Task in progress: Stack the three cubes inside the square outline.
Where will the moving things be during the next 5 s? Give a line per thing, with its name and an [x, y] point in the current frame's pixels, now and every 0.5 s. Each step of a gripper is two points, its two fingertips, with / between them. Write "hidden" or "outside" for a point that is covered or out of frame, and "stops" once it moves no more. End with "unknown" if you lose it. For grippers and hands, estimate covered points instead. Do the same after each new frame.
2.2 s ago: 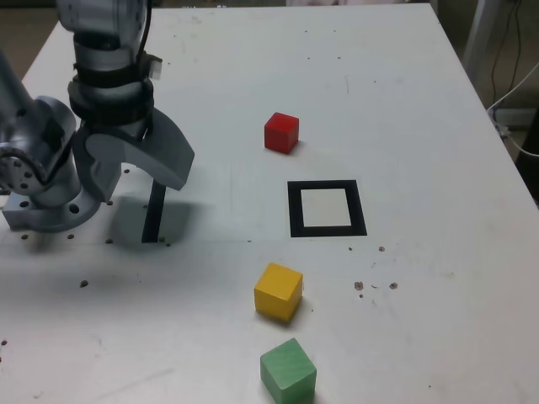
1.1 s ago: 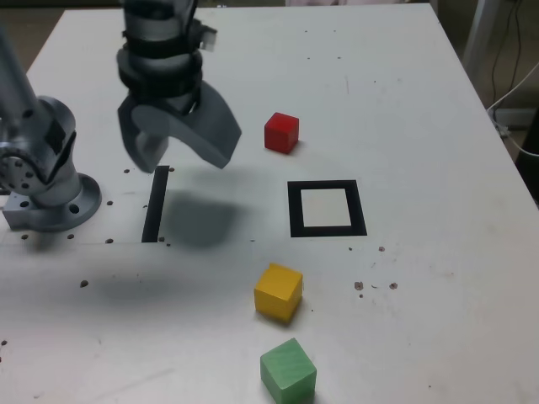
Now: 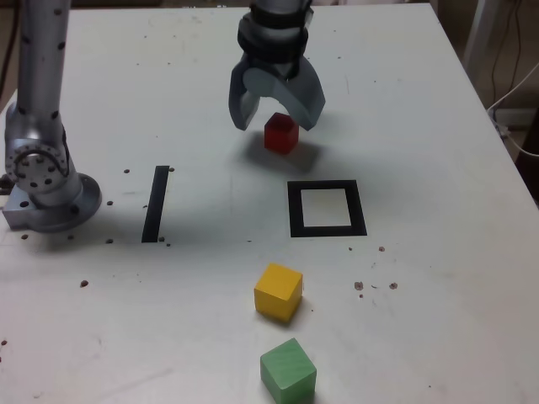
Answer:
red cube: [281, 133] [281, 133] [278, 133] [281, 143] [296, 169] [310, 186] [320, 196] hidden hidden hidden [325, 197]
gripper: [310, 145]/[253, 123] [290, 147]/[269, 139] [288, 150]/[268, 142] [290, 154]/[269, 147] [311, 187]/[286, 183] [323, 208]/[298, 204] [332, 215]/[308, 211] [375, 218]/[306, 208] [355, 173]/[280, 166] [336, 256]/[253, 228] [303, 307]/[225, 270]

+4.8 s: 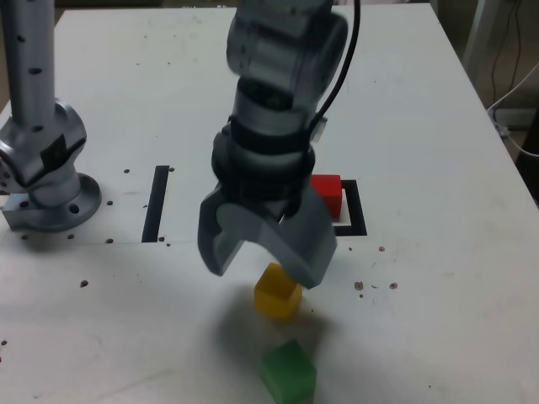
yellow cube: [279, 292] [279, 292] [279, 292] [270, 290] [266, 247] [303, 178] [321, 161] [330, 162] [332, 169] [328, 173] [329, 176]
gripper: [314, 299]/[232, 262] [303, 334]/[230, 293] [271, 316]/[245, 302] [273, 317]/[248, 304] [275, 273]/[249, 261] [316, 200]/[288, 194] [332, 186]/[305, 181] [340, 186]/[315, 182] [341, 193]/[316, 188] [360, 202]/[311, 191] [381, 206]/[308, 189]

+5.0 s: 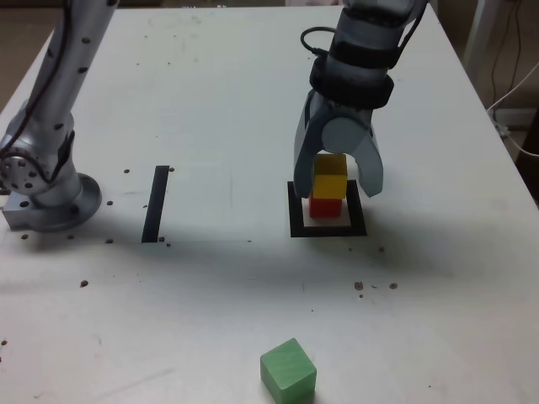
green cube: [288, 373] [288, 373] [288, 373] [288, 373] [288, 373] [288, 373] [288, 373] hidden hidden [264, 265] [296, 157]
gripper: [381, 206]/[308, 189] [380, 160]/[299, 150] [364, 226]/[272, 196] [320, 326]/[234, 265] [319, 382]/[250, 302] outside/[271, 346] outside/[272, 374] [289, 398]/[270, 372] [285, 396]/[266, 371] [274, 294]/[251, 275] [313, 172]/[284, 165]

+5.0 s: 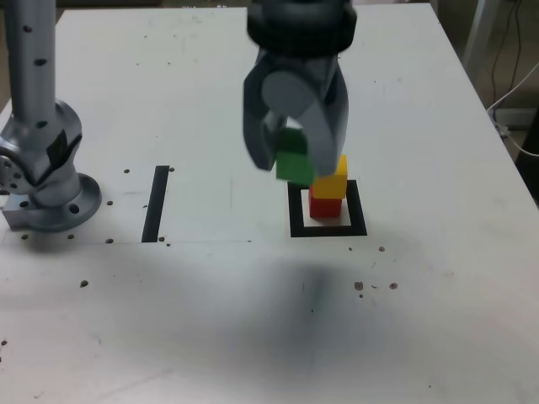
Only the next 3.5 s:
green cube: [296, 157] [310, 146] [328, 149] [333, 152] [339, 155] stops
gripper: [313, 172]/[284, 165] [327, 159]/[299, 156] [344, 160]/[317, 157] [366, 168]/[321, 163] [399, 172]/[318, 162] [372, 126]/[289, 124] [262, 141]/[184, 133] [219, 195]/[146, 184]

